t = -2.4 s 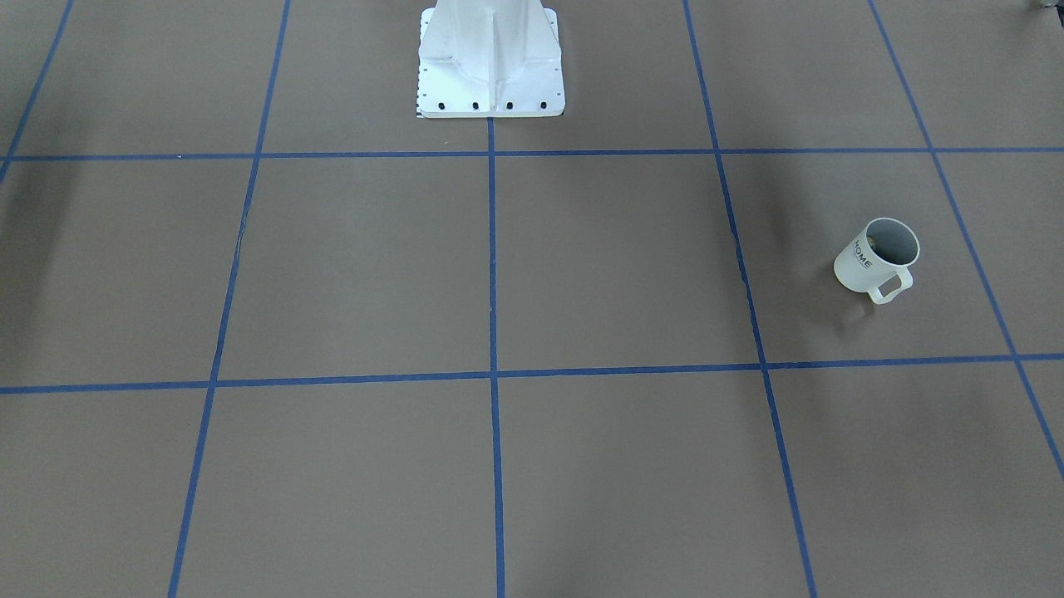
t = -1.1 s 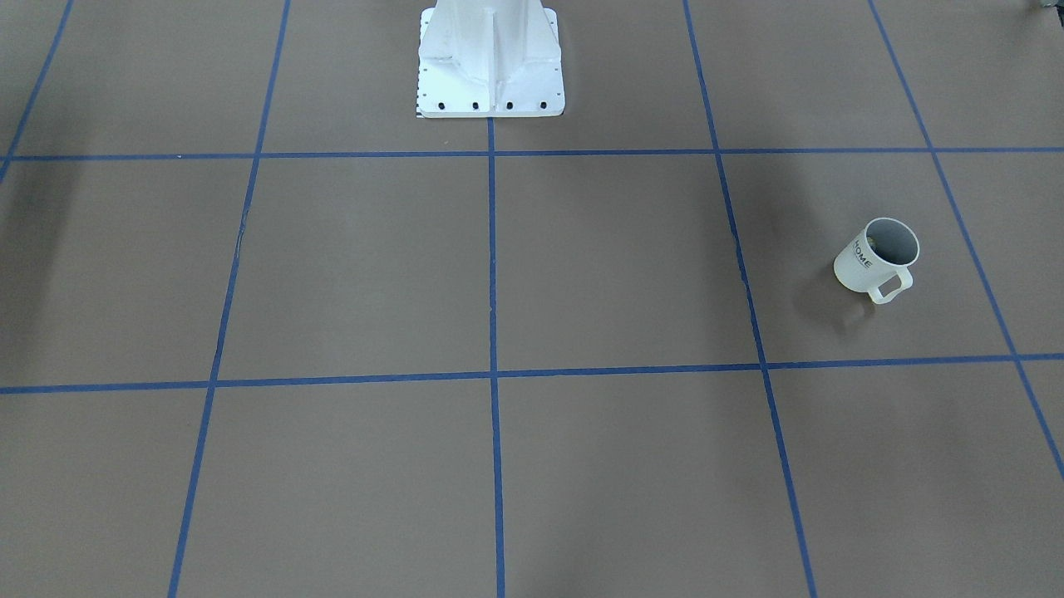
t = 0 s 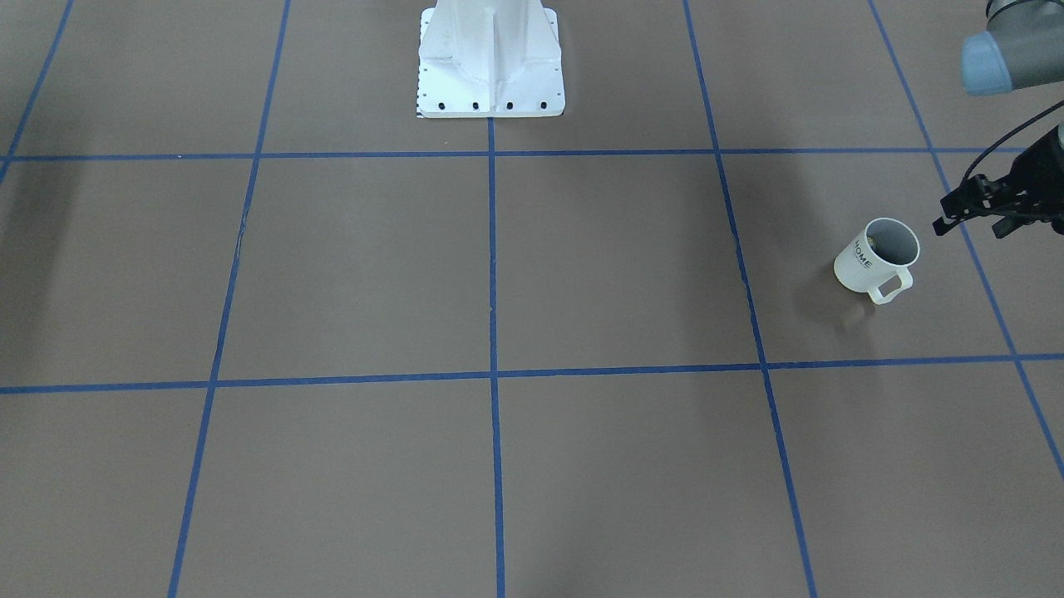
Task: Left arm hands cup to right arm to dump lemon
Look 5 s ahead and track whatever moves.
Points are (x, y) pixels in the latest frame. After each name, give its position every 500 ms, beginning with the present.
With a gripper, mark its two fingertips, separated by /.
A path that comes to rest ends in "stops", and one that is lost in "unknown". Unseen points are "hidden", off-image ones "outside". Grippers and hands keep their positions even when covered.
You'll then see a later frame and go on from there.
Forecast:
white mug: (876, 259) (876, 259) (876, 259) (873, 264) (867, 274) (792, 283) (700, 291) (612, 304) (536, 325) (485, 322) (455, 304)
yellow-green lemon: hidden hidden hidden hidden hidden hidden hidden (608, 304) (532, 327) (484, 325) (456, 307)
robot's left gripper: (979, 234)/(924, 231) (955, 243)/(901, 242) (935, 260)/(895, 259) (878, 259)/(875, 259) (893, 265)/(891, 265) (866, 272)/(864, 273) (720, 281)/(717, 281) (624, 312)/(622, 312) (564, 329)/(561, 330) (523, 321)/(520, 321) (483, 293)/(480, 293)
robot's right gripper: outside outside outside outside outside outside (100, 273)/(25, 315) (225, 285)/(149, 334) (331, 261)/(262, 307) (391, 238)/(329, 280) (417, 227)/(358, 269)

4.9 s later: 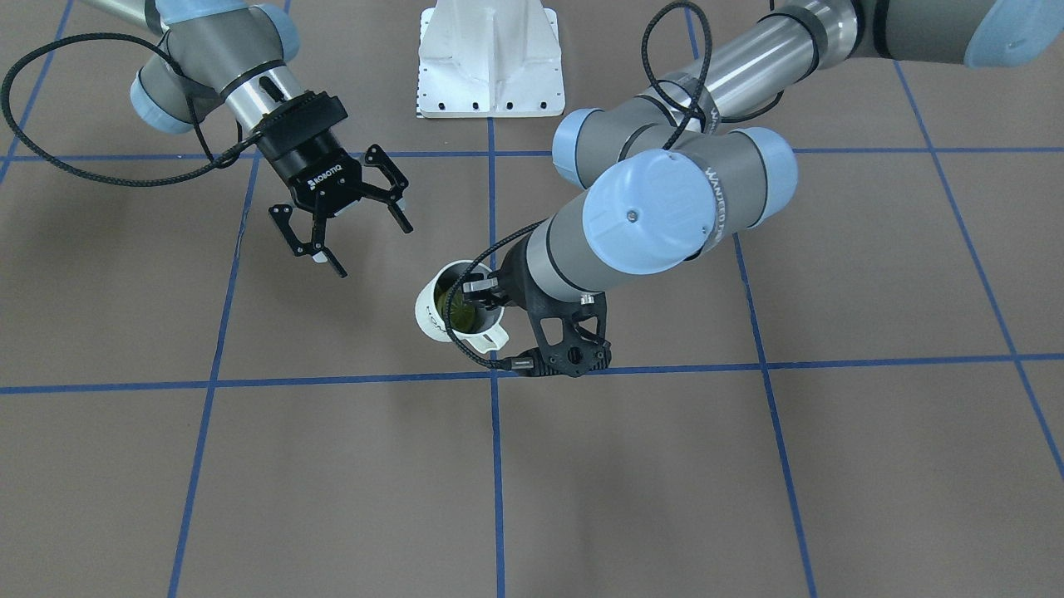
white mug: (459, 307) (438, 290) (421, 274) (412, 265) (408, 262) (404, 259) (398, 260) (392, 260) (354, 274) (301, 294) hidden
yellow-green lemon: (460, 311) (440, 294) (422, 279) (411, 270) (407, 267) (403, 264) (398, 265) (393, 265) (357, 279) (304, 299) hidden
robot's left gripper: (490, 298)/(487, 298) (469, 282)/(466, 282) (452, 268)/(450, 268) (445, 260)/(442, 260) (441, 257)/(438, 257) (433, 252)/(430, 252) (432, 251)/(427, 251) (455, 256)/(404, 251) (491, 280)/(418, 276) (532, 308)/(460, 310) (547, 316)/(477, 319)
robot's right gripper: (414, 229)/(354, 270) (423, 227)/(365, 269) (432, 233)/(374, 274) (431, 237)/(373, 278) (431, 241)/(374, 282) (433, 241)/(376, 281) (433, 243)/(377, 282) (430, 248)/(379, 284) (417, 256)/(364, 291) (287, 290)/(218, 320) (104, 255)/(32, 277)

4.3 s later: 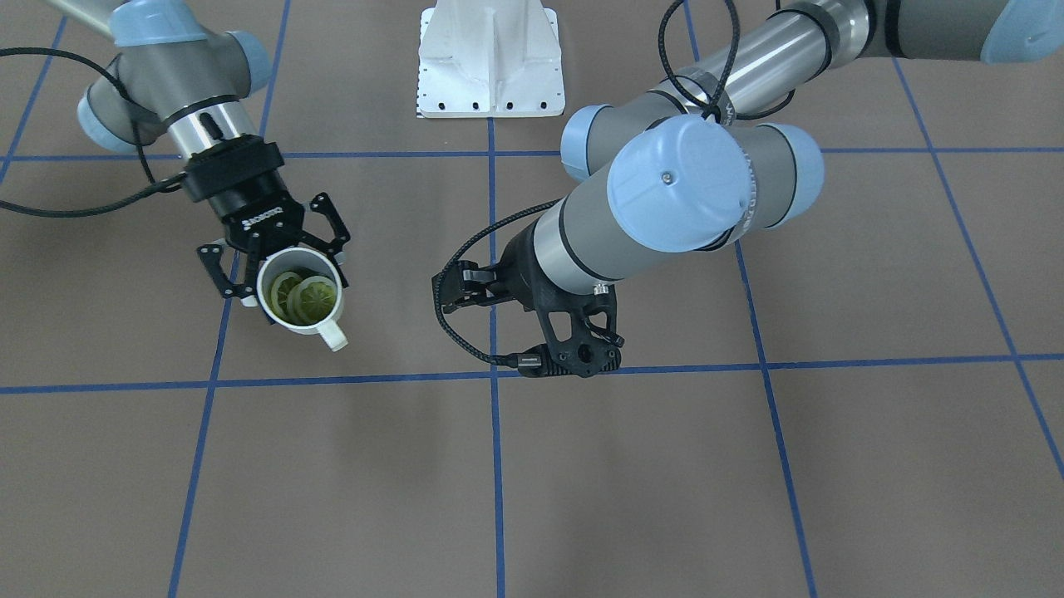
robot's left gripper: (521, 302)/(448, 302) (546, 315)/(475, 318) (548, 316)/(477, 319) (548, 319)/(477, 322) (547, 320)/(476, 323) (543, 319)/(471, 321) (545, 328)/(473, 329) (585, 372)/(509, 361) (645, 408)/(568, 387) (668, 424)/(591, 398) (669, 425)/(592, 398)
robot's right gripper: (347, 285)/(284, 317) (162, 269)/(91, 293) outside outside outside outside outside outside outside outside outside

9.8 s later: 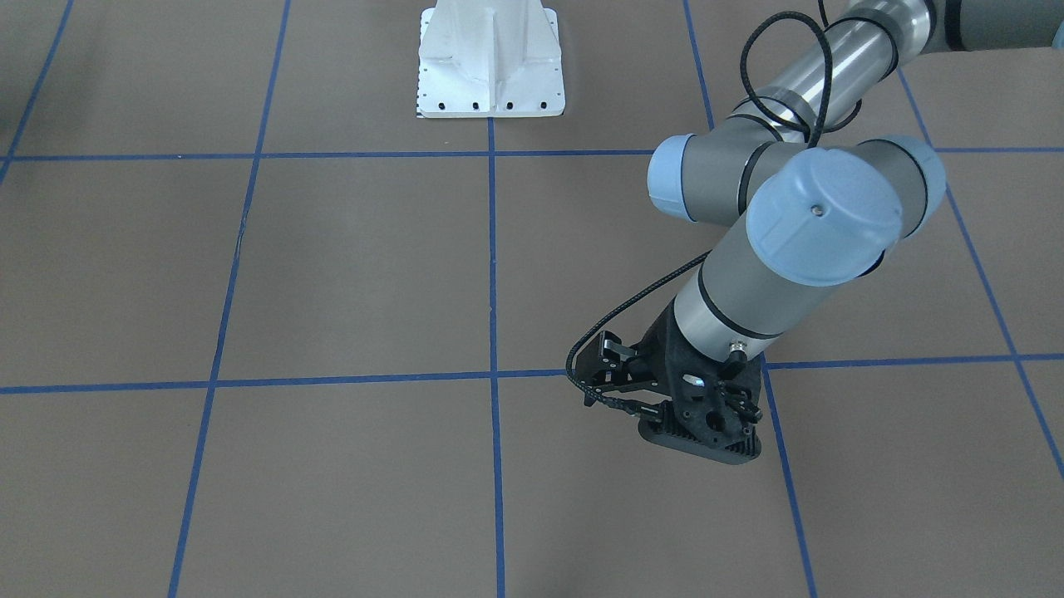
white mug: hidden hidden hidden hidden (173, 385) (296, 366) (345, 345) (394, 326) (398, 320) stops
robot's left gripper: (668, 420)/(591, 398) (667, 418)/(592, 396) (666, 415)/(592, 394) (651, 407)/(578, 386) (598, 371)/(525, 351) (548, 340)/(475, 318) (522, 331)/(450, 308) (513, 329)/(444, 308) (502, 328)/(443, 311) (487, 323)/(434, 307) (472, 315)/(430, 301)
robot's right gripper: outside outside outside outside (224, 388)/(144, 408) (350, 366)/(278, 378) (398, 344)/(330, 353) (429, 327)/(365, 334) (436, 321)/(371, 327) stops

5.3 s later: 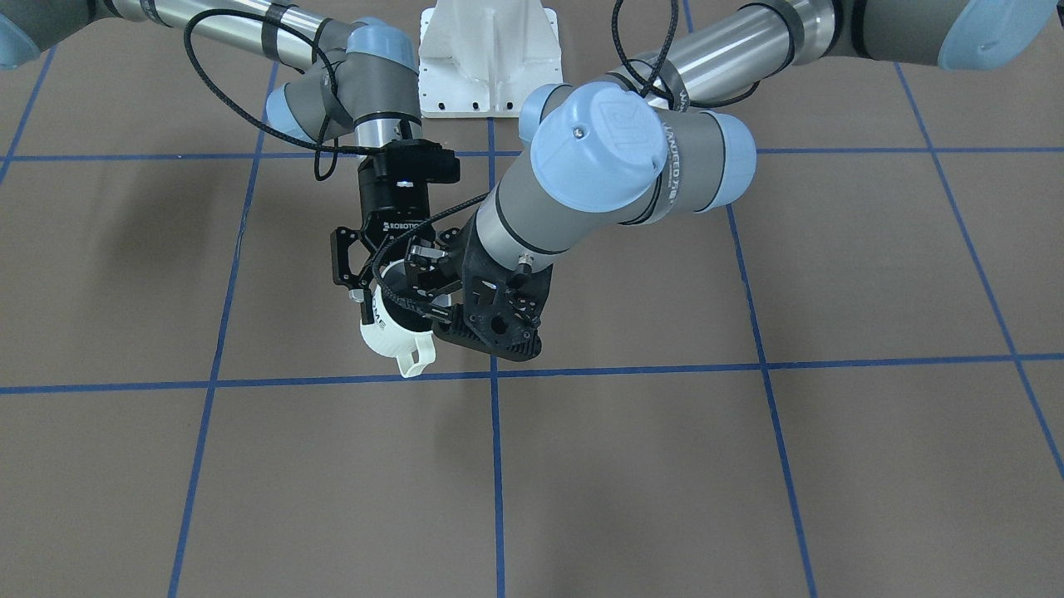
white mug: (404, 316) (404, 316) (404, 316) (404, 316) (404, 318) (404, 319) (499, 382) (598, 448) (697, 514) (779, 465) (859, 401)
robot's left gripper: (465, 312)/(427, 299) (457, 316)/(426, 306) (454, 317)/(429, 309) (454, 319)/(433, 312) (447, 317)/(440, 315) (443, 316)/(439, 315) (466, 341)/(462, 340) (552, 415)/(548, 415) (723, 493)/(719, 494) (881, 496)/(877, 496) (995, 444)/(991, 444)
robot's right gripper: (440, 316)/(375, 322) (442, 314)/(377, 319) (442, 314)/(376, 319) (441, 314)/(376, 320) (443, 312)/(374, 318) (445, 310)/(371, 316) (443, 311)/(369, 317) (444, 308)/(369, 316) (406, 349)/(323, 370) (279, 382)/(188, 420) (107, 359)/(17, 390)

